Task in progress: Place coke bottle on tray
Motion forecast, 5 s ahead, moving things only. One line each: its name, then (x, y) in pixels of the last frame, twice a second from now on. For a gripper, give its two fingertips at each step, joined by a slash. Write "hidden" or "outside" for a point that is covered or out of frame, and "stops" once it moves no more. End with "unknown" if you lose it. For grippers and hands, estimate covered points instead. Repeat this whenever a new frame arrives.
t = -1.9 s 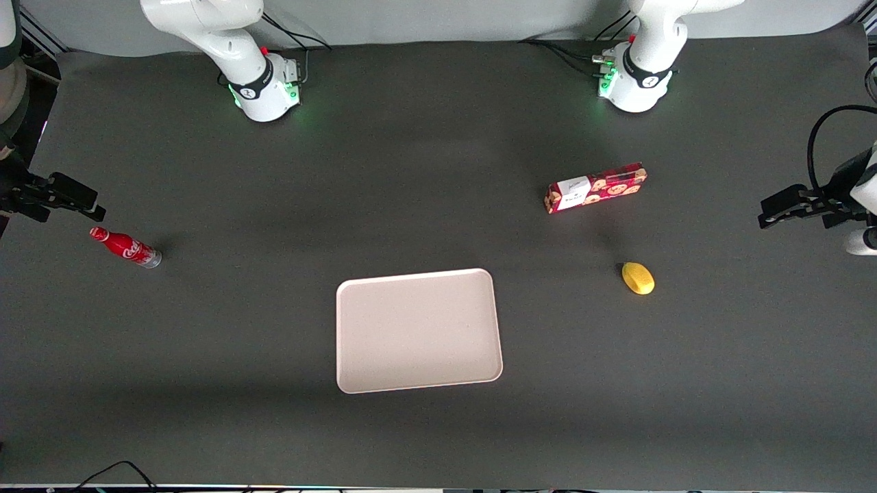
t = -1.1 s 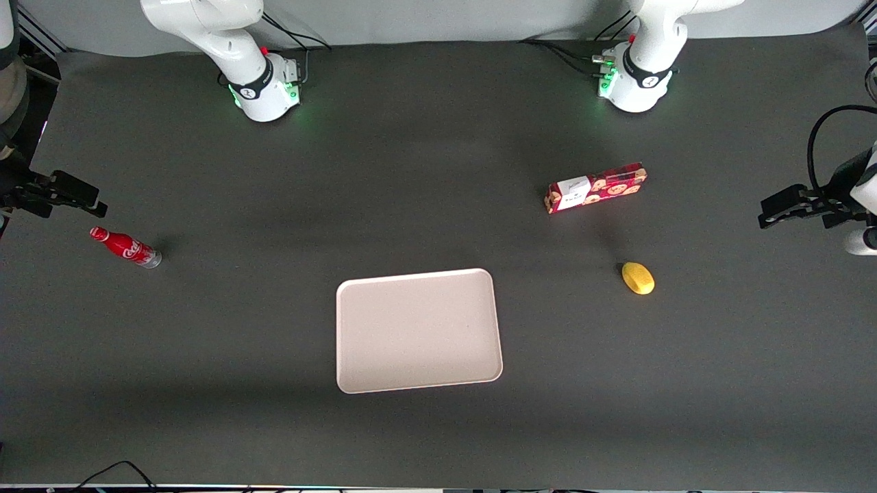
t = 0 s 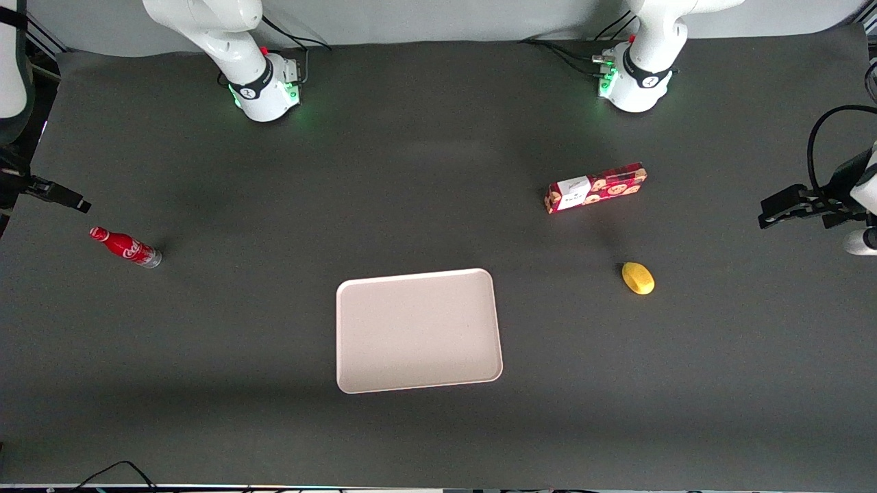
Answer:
red coke bottle: (129, 249) (129, 249) (129, 249) (129, 249) (129, 249) (129, 249) (128, 249) (104, 240) (44, 211) (67, 211) (157, 240)
gripper: (53, 199)/(88, 209) (69, 208)/(101, 219) (83, 220)/(115, 232) (87, 224)/(118, 235) (94, 229)/(120, 238) (94, 235)/(117, 242) (102, 239)/(113, 242) (74, 232)/(86, 236) outside (21, 198)/(36, 202) (150, 236)/(163, 242)

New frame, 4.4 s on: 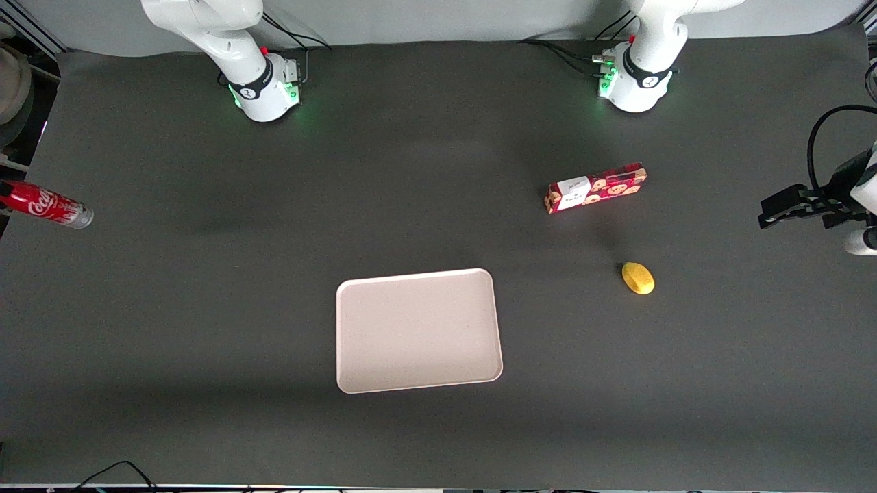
red coke bottle: (45, 204) (135, 233) (225, 262) (316, 291) (333, 312) (346, 327) (352, 333) stops
gripper: outside/(11, 192) (121, 225)/(135, 230) (225, 262)/(237, 269) (290, 278)/(301, 286) (313, 297)/(323, 307) (326, 315)/(335, 324) (330, 319)/(340, 329) (319, 310)/(345, 337) (310, 312)/(337, 341) (226, 289)/(265, 311) (113, 265)/(159, 275)

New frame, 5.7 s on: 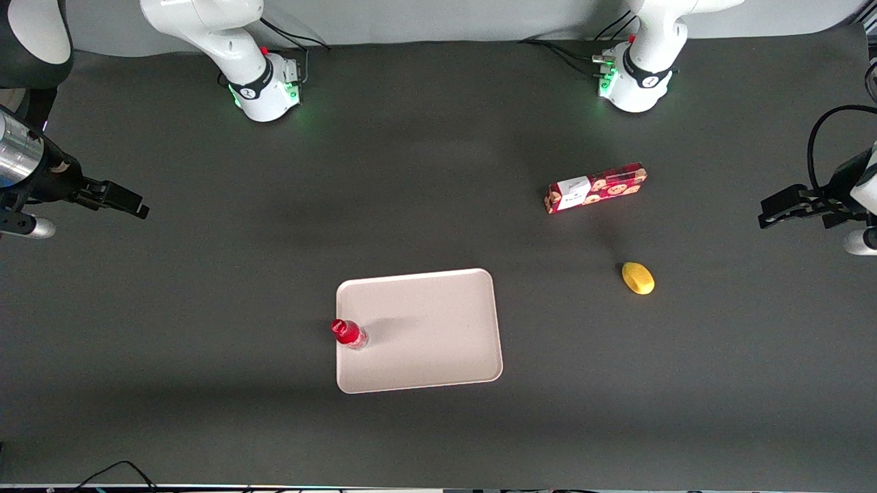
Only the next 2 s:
gripper: (102, 206)/(145, 214) (99, 206)/(142, 212) (87, 205)/(132, 209) (51, 206)/(101, 207) (48, 204)/(98, 204)

